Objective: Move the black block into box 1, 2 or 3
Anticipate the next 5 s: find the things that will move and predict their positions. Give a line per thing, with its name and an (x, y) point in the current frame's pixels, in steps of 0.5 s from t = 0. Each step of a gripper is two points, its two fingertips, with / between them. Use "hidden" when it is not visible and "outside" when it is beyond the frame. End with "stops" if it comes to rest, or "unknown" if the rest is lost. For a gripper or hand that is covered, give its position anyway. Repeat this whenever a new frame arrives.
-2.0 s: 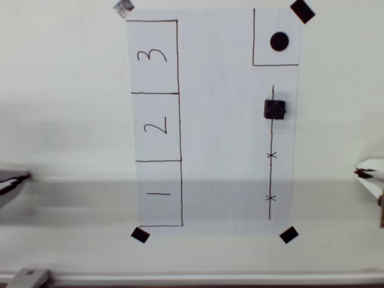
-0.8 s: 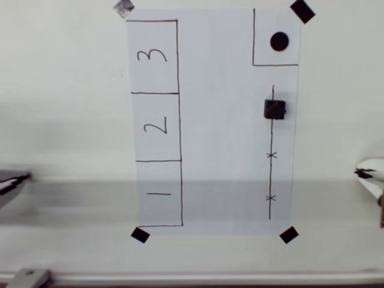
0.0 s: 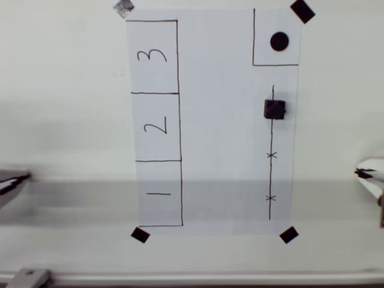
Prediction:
gripper: (358, 175)/(358, 175) (358, 175)/(358, 175) (358, 175)/(358, 175) (359, 175)/(359, 175) (354, 181)/(354, 178) (318, 167)/(323, 148) (288, 140)/(292, 117) (285, 122)/(289, 97) (281, 132)/(283, 100) (275, 139)/(275, 109) (266, 133)/(267, 103)

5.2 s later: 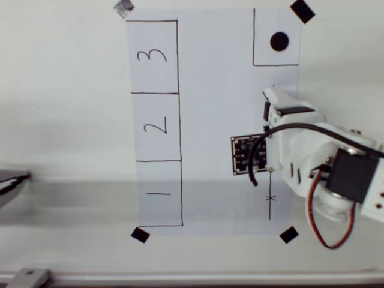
black block: (274, 111) (274, 111) (274, 121) (259, 138) (227, 166) (195, 185) (170, 193) (160, 196) (161, 195) (160, 194) (158, 192)
gripper: (265, 131)/(265, 102) (271, 130)/(270, 102) (270, 130)/(270, 118) (255, 150)/(256, 138) (223, 182)/(224, 170) (193, 197)/(193, 186) (166, 203)/(167, 191) (160, 204)/(161, 192) (161, 202)/(162, 190) (162, 207)/(162, 184) (167, 212)/(168, 187)

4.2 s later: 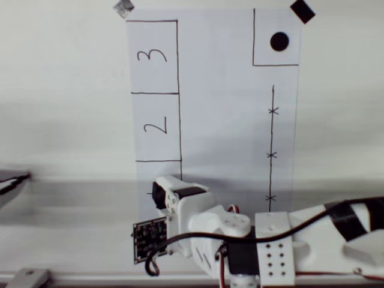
gripper: (162, 208)/(163, 190) (166, 205)/(166, 182) (170, 223)/(170, 201) (249, 227)/(249, 227) (301, 205)/(301, 205) (317, 195)/(317, 195) (319, 187)/(319, 187) (335, 181)/(335, 181) (358, 175)/(358, 175) stops

